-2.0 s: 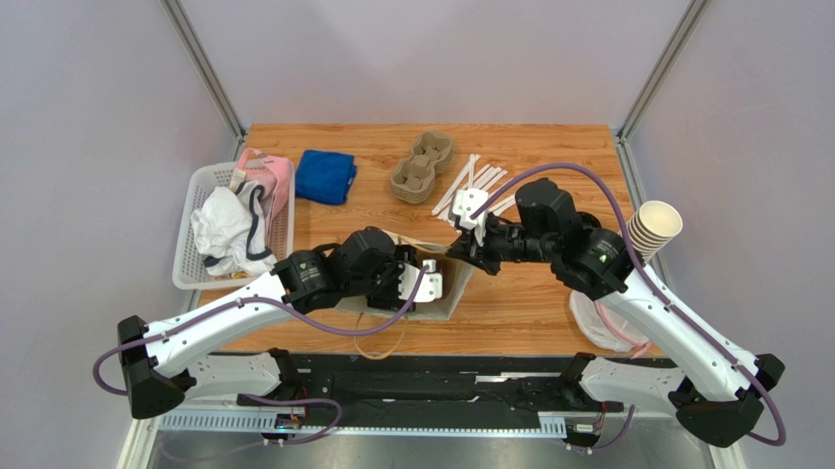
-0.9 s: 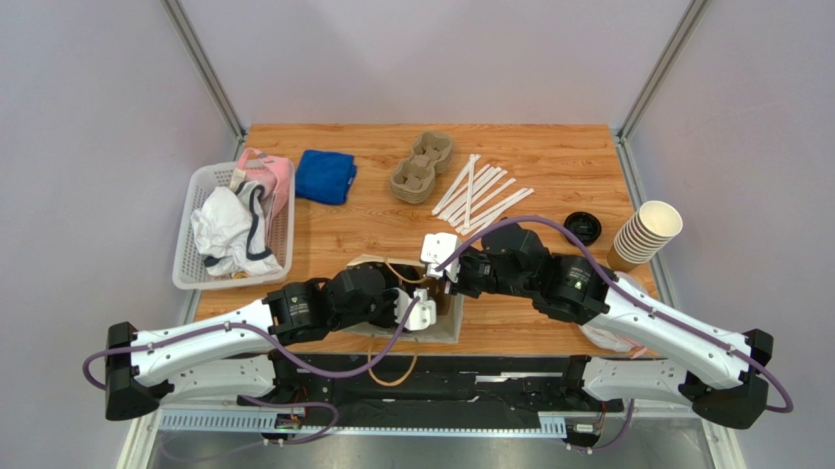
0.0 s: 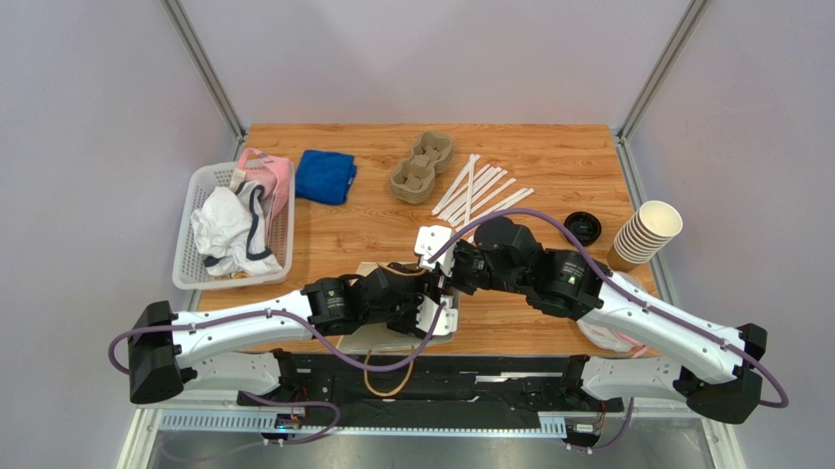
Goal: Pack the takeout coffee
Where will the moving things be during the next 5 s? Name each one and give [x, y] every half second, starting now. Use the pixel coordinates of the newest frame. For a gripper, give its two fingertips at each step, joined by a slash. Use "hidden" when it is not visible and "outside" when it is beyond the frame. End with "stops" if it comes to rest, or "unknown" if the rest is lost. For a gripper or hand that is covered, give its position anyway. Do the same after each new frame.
brown paper bag: [399, 307] [399, 310] [402, 302] [399, 297] [394, 298] [391, 298] [392, 294] [402, 279] [406, 264] [410, 261] [412, 259]
robot's left gripper: [423, 280]/[420, 312] [422, 279]/[419, 311] [400, 274]/[396, 309] [382, 277]/[376, 311] [379, 276]/[373, 308] [378, 273]/[373, 304] [382, 273]/[377, 304] [387, 265]/[382, 296] [392, 252]/[389, 281] stops
robot's right gripper: [429, 269]/[429, 269] [426, 270]/[426, 270] [427, 265]/[427, 265] [431, 264]/[431, 264] [429, 272]/[429, 272] [427, 274]/[427, 274] [428, 273]/[428, 273] [431, 255]/[431, 255] [435, 236]/[435, 236] [438, 226]/[438, 226] [438, 222]/[438, 222]

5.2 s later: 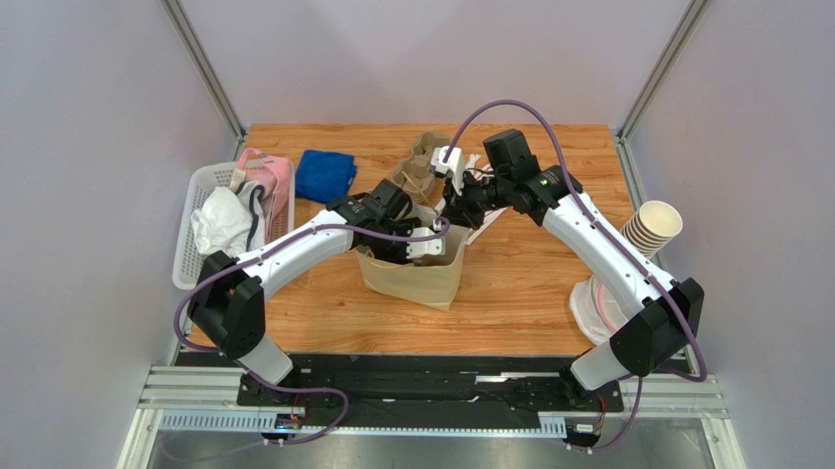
robot's left gripper: [397, 248]/[396, 276] [395, 251]/[393, 279] [391, 247]/[390, 281] [392, 236]/[391, 272] [393, 225]/[394, 264] [380, 214]/[388, 254] [347, 165]/[377, 203] [290, 136]/[331, 149] [281, 161]/[320, 168] stops
robot's right gripper: [439, 222]/[439, 222] [438, 222]/[438, 222] [438, 224]/[438, 224] [439, 224]/[439, 224] [440, 222]/[440, 222] [443, 224]/[443, 224] [442, 219]/[446, 201] [474, 141]/[488, 137] [472, 156]/[484, 155] [468, 167]/[479, 166] [470, 171]/[476, 170]

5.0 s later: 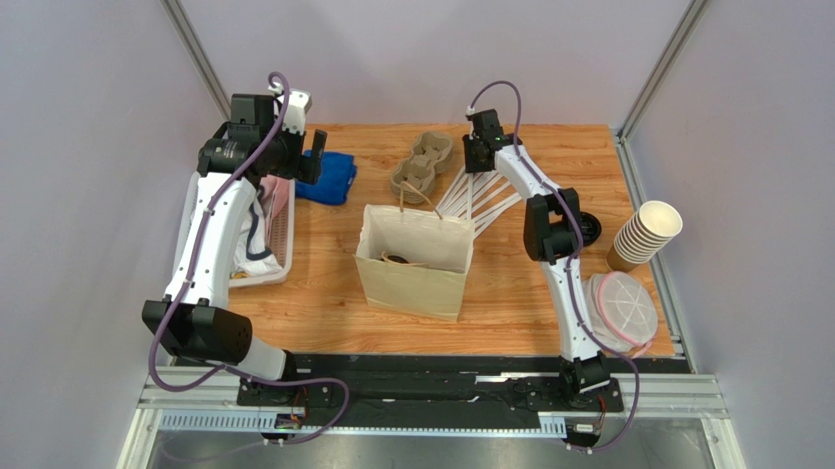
white wrapped straw: [454, 186] [459, 185] [457, 189] [457, 189] [457, 189] [456, 189] [453, 189] [453, 189] [454, 189] [459, 185] [471, 153]
robot's right gripper: [471, 170]/[476, 170] [475, 160]/[475, 160] [483, 110]/[483, 110] [482, 168]/[482, 168] [474, 162]/[484, 163] [457, 171]/[466, 172] [457, 166]/[465, 167] [453, 163]/[462, 164] [454, 169]/[462, 169] [459, 173]/[459, 173] [465, 136]/[465, 136]

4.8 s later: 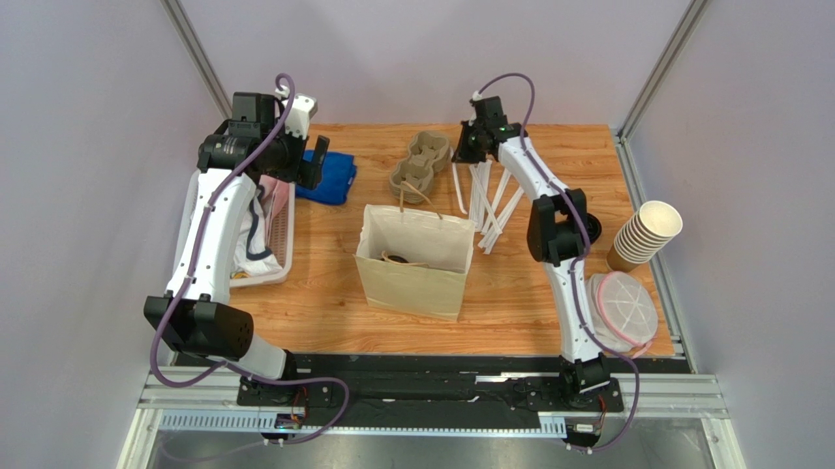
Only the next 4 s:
white wrapped straw: [458, 177] [501, 97] [463, 110] [430, 177] [412, 219] [419, 236] hidden hidden hidden
robot's left gripper: [283, 165]/[319, 178] [287, 152]/[323, 163] [304, 161]/[338, 168] [314, 174]/[345, 182] [314, 173]/[345, 182] [314, 177]/[344, 186] [314, 176]/[344, 186] [310, 148]/[341, 156] [316, 180]/[346, 183]
robot's right gripper: [457, 159]/[457, 159] [499, 63]/[499, 63] [456, 87]/[456, 87] [407, 163]/[407, 163] [389, 205]/[389, 205] [397, 222]/[400, 215] [405, 189]/[427, 154] [478, 128]/[517, 114] [517, 174]/[554, 172]

